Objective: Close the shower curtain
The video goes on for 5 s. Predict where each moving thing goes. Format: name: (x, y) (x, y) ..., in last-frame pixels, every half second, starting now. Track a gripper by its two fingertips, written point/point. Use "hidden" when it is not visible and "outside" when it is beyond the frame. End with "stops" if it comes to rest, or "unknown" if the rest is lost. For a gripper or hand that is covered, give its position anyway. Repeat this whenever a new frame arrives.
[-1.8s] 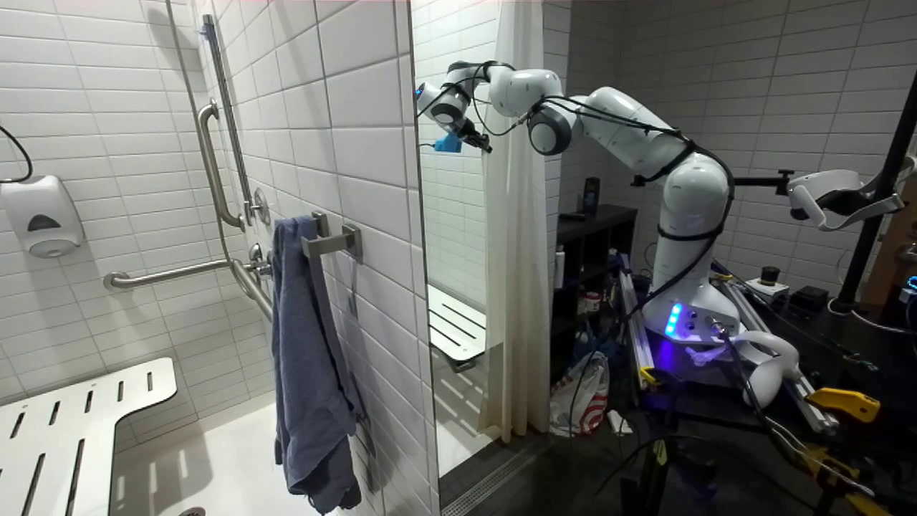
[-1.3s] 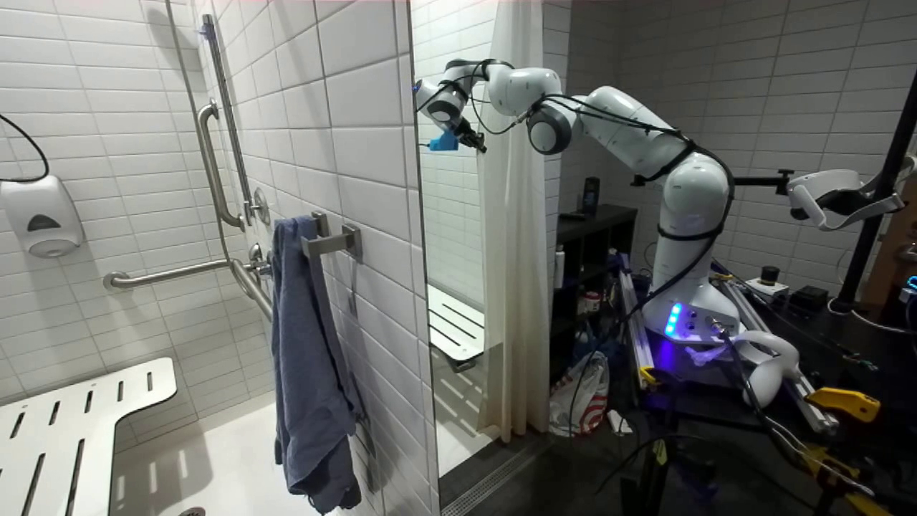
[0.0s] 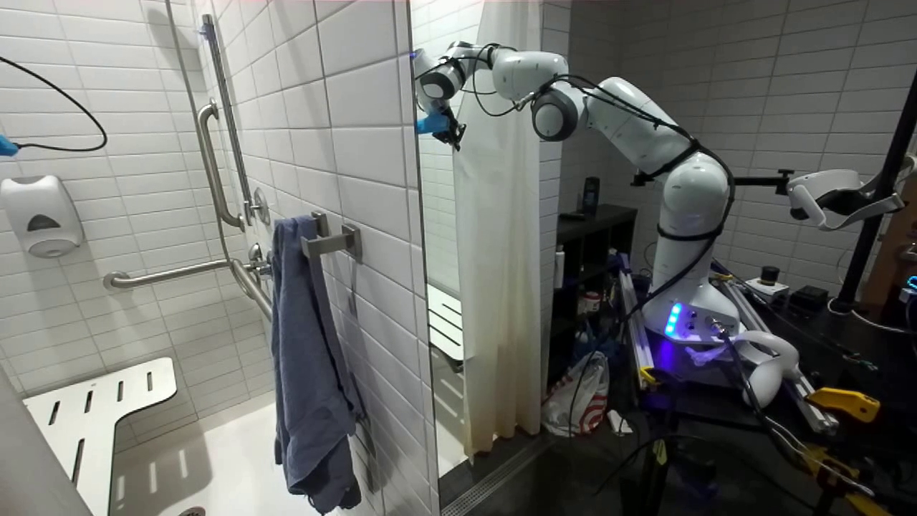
white shower curtain: (29, 464) (39, 443) (50, 426) (53, 416) (55, 412) (56, 411) (56, 411) (54, 411) (56, 402) (68, 377) (80, 356)
robot gripper: outside outside outside outside outside outside outside outside outside (22, 175)/(28, 174) (61, 171)/(68, 169)

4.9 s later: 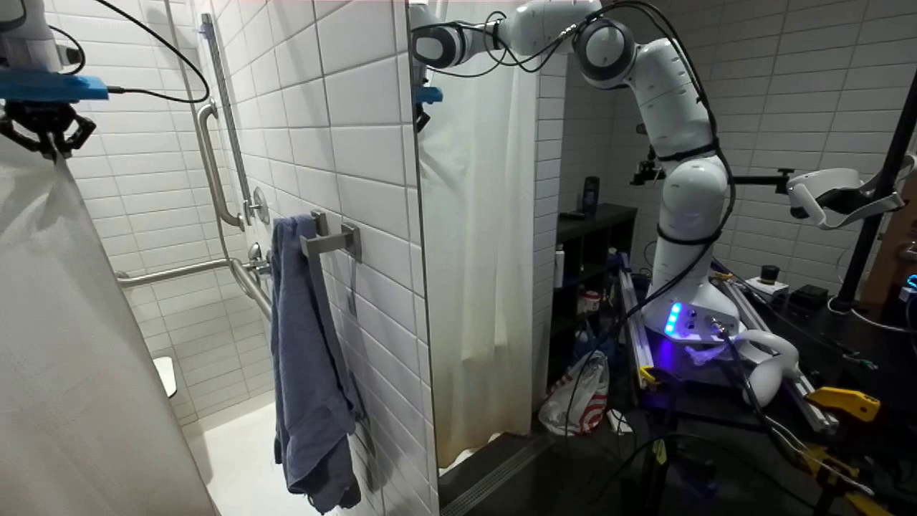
white shower curtain: (79, 358) (87, 340) (90, 325) (88, 324) (83, 330) stops
robot gripper: (56, 171)/(63, 169) (93, 171)/(101, 170) (120, 171)/(128, 170) (121, 171)/(129, 170) (105, 173)/(113, 172) stops

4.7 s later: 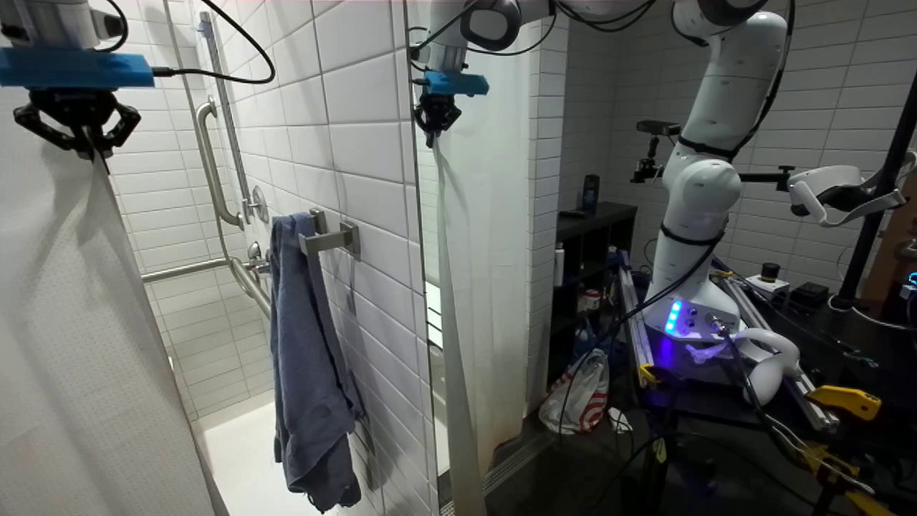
white shower curtain: (80, 330) (80, 330) (80, 330) (82, 328) (89, 320) (96, 312) (100, 307) (112, 298) (123, 291) stops
robot gripper: (100, 175)/(109, 173) (100, 175)/(109, 173) (100, 175)/(109, 173) (107, 176)/(116, 175) (123, 176)/(132, 174) (140, 175)/(148, 173) (151, 174)/(160, 173) (191, 171)/(198, 169) (222, 169)/(228, 166) (235, 168)/(241, 165) (240, 168)/(246, 165)

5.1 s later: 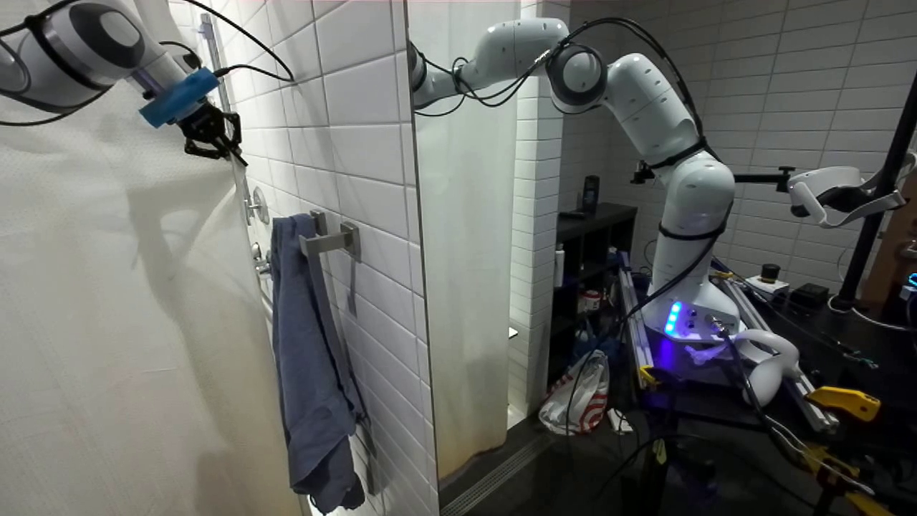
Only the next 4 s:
white shower curtain: (129, 288) (127, 288) (123, 288) (115, 292) (108, 295) (100, 298) stops
robot gripper: (241, 168)/(246, 165) (235, 169)/(250, 163) (216, 163)/(256, 149) (190, 162)/(232, 142) (165, 161)/(208, 135) (140, 161)/(185, 129) outside outside outside

